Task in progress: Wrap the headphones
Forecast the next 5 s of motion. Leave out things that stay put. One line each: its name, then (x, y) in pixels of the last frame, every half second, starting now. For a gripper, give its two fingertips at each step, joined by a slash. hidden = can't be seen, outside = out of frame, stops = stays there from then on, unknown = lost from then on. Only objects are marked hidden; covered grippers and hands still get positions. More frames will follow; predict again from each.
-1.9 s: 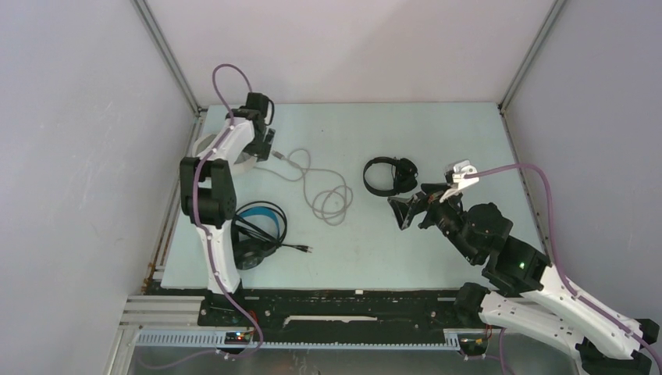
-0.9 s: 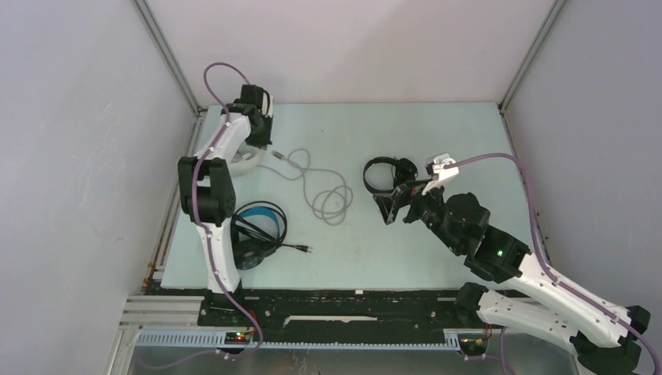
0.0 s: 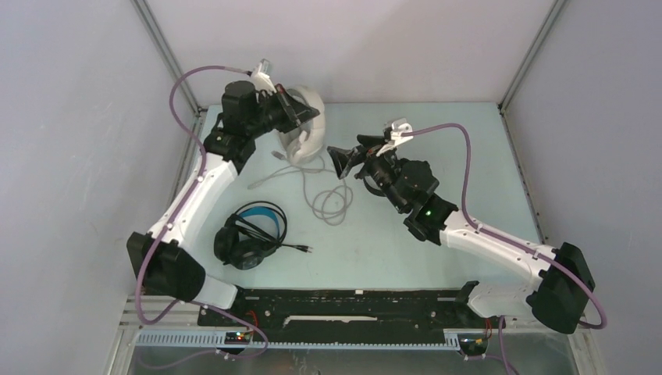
white headphones: (303, 125) (312, 130) (319, 144) (339, 155) (356, 186) (353, 208) (350, 211) (342, 203) (328, 187) (308, 161) (303, 151)
grey headphone cable: (317, 191) (317, 192) (317, 193) (320, 193) (330, 199) (335, 202) (335, 202) (333, 200) (328, 196) (323, 193) (322, 193)
robot's left gripper: (317, 112)/(317, 112) (328, 121)/(328, 121) (328, 132)/(332, 131) (284, 141)/(310, 149) (301, 139)/(323, 168) (327, 151)/(340, 183) (333, 157)/(342, 181) (335, 171)/(335, 172) (308, 164)/(308, 165) (264, 140)/(265, 140) (273, 142)/(274, 142)
robot's right gripper: (329, 147)/(356, 136) (318, 138)/(342, 129) (316, 141)/(327, 136) (339, 150)/(350, 145) (363, 178)/(370, 173) (358, 197)/(363, 192) (355, 200)/(360, 195) (354, 197)/(360, 192) (362, 182)/(377, 166) (356, 198)/(369, 175) (333, 204)/(341, 185)

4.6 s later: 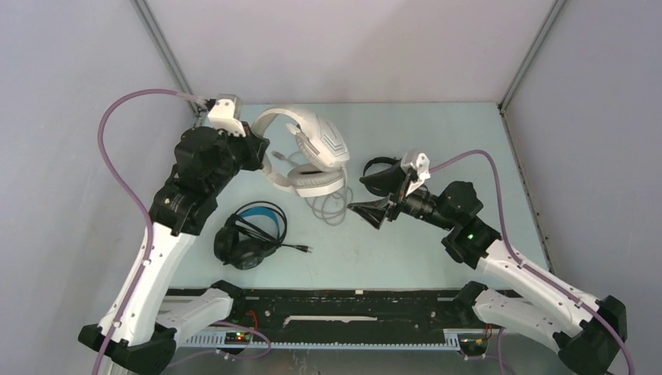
white headphones: (302, 151) (303, 151) (304, 148) (304, 154) (304, 148) (305, 144) (306, 152) (309, 184) (321, 216) (326, 237) (317, 232)
grey headphone cable: (322, 193) (322, 193) (322, 194) (327, 194) (323, 195) (322, 195) (323, 196) (328, 198) stops
robot's left gripper: (267, 140)/(268, 140) (276, 142)/(276, 142) (283, 138)/(283, 138) (282, 138)/(283, 138) (292, 133)/(292, 133) (291, 127)/(292, 127) (286, 126)/(286, 126) (293, 158)/(293, 158) (318, 190)/(318, 191) (323, 212)/(324, 212) (295, 194)/(295, 194)
robot's right gripper: (348, 203)/(359, 179) (330, 204)/(337, 185) (323, 198)/(325, 194) (341, 184)/(341, 184) (317, 203)/(321, 188) (301, 218)/(304, 198) (308, 199)/(308, 199) (334, 175)/(334, 175) (335, 171)/(335, 171) (334, 173)/(334, 173) (341, 172)/(341, 172)

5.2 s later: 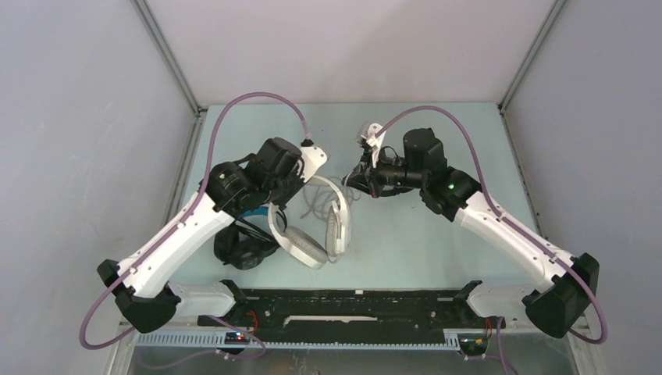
white headphones: (311, 223) (307, 219) (309, 214) (311, 206) (314, 195) (309, 174) (299, 154) (296, 149) (298, 145) (300, 140) (302, 133)
grey headphone cable: (329, 200) (330, 199) (331, 197) (329, 195) (326, 193) (326, 194) (323, 191) (321, 187) stops
robot's left gripper: (288, 188)/(289, 189) (282, 177)/(283, 178) (281, 174)/(282, 175) (280, 172)/(281, 173) (276, 169)/(276, 169) (260, 157)/(261, 157) (251, 147)/(251, 147) (262, 147)/(263, 147) (260, 145)/(261, 145) (266, 145)/(266, 144) (268, 139)/(268, 138)
robot's right gripper: (342, 180)/(342, 180) (339, 191)/(339, 191) (342, 187)/(342, 187) (345, 192)/(345, 192) (326, 193)/(326, 193) (314, 184)/(314, 184) (306, 168)/(306, 168) (299, 167)/(299, 166) (295, 171)/(297, 169) (305, 189)/(310, 179) (320, 199)/(333, 175)

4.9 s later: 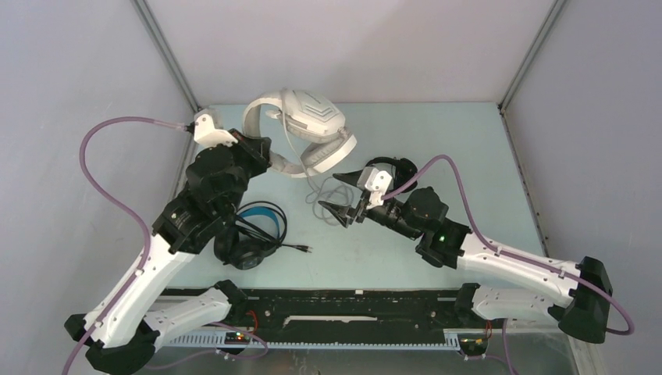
white headphones: (301, 133) (305, 135) (306, 140) (299, 145) (302, 149) (318, 159) (319, 146) (310, 136) (308, 131) (307, 134) (308, 143)
robot's left gripper: (267, 139)/(268, 138) (275, 139)/(276, 139) (281, 145)/(281, 144) (263, 147)/(264, 147) (270, 147)/(271, 147) (301, 163)/(302, 163) (292, 147)/(292, 147) (279, 144)/(280, 143) (278, 142)/(279, 141) (279, 140)/(280, 139) (285, 145)/(286, 145)
robot's right gripper: (319, 199)/(332, 175) (304, 198)/(314, 173) (306, 187)/(306, 187) (318, 189)/(318, 189) (320, 189)/(320, 189) (332, 187)/(332, 187) (323, 196)/(323, 196) (308, 203)/(309, 193) (292, 204)/(294, 190) (285, 208)/(286, 205) (300, 190)/(300, 190)

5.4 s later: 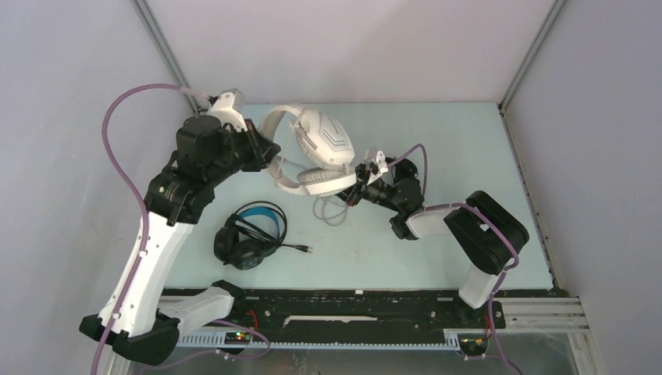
white headphones: (308, 150) (296, 135) (290, 138) (297, 159) (305, 181) (312, 200) (317, 210) (318, 209) (317, 207) (314, 199) (310, 188)
grey headphone cable: (321, 189) (318, 184) (318, 184) (322, 190) (326, 196) (330, 203) (333, 214) (336, 218) (338, 219) (338, 217) (339, 213)
robot's left gripper: (278, 147)/(278, 147) (264, 132)/(265, 132) (255, 138)/(256, 137) (271, 133)/(272, 132) (287, 150)/(288, 150) (299, 167)/(299, 167) (314, 167)/(314, 168) (318, 157)/(318, 158) (314, 154)/(314, 155) (313, 146)/(313, 147) (309, 136)/(309, 137)
robot's right gripper: (321, 179)/(321, 179) (319, 183)/(319, 183) (323, 183)/(323, 183) (315, 184)/(315, 184) (325, 182)/(325, 182) (340, 200)/(340, 200) (350, 217)/(350, 217) (349, 217)/(349, 217) (344, 215)/(344, 215) (341, 216)/(341, 216) (337, 215)/(337, 215)

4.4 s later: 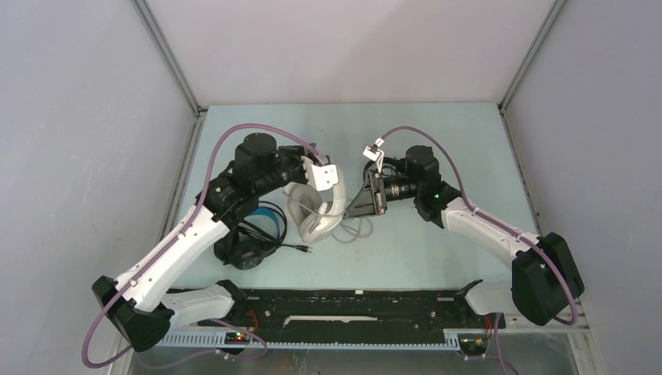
white headphones: (316, 202) (311, 191) (309, 182) (310, 176) (311, 171) (309, 158) (310, 143) (311, 129) (311, 132) (311, 123) (308, 117)
grey headphone cable: (338, 218) (339, 214) (339, 210) (339, 206) (339, 203) (333, 203) (328, 207) (323, 200) (320, 189) (319, 186) (316, 176)
robot's left gripper: (314, 147)/(314, 148) (312, 138)/(312, 139) (296, 131)/(296, 132) (281, 138)/(282, 139) (269, 150)/(270, 150) (270, 153)/(271, 153) (276, 146)/(277, 146) (273, 137)/(274, 137) (273, 141)/(274, 141) (273, 134)/(274, 134) (273, 129)/(274, 129)
robot's right gripper: (342, 216)/(342, 216) (338, 217)/(338, 217) (337, 213)/(336, 213) (333, 185)/(332, 185) (327, 179)/(326, 179) (316, 183)/(316, 182) (310, 188)/(310, 187) (309, 184)/(309, 183) (310, 185)/(311, 184) (305, 188)/(307, 185) (308, 200)/(310, 197)

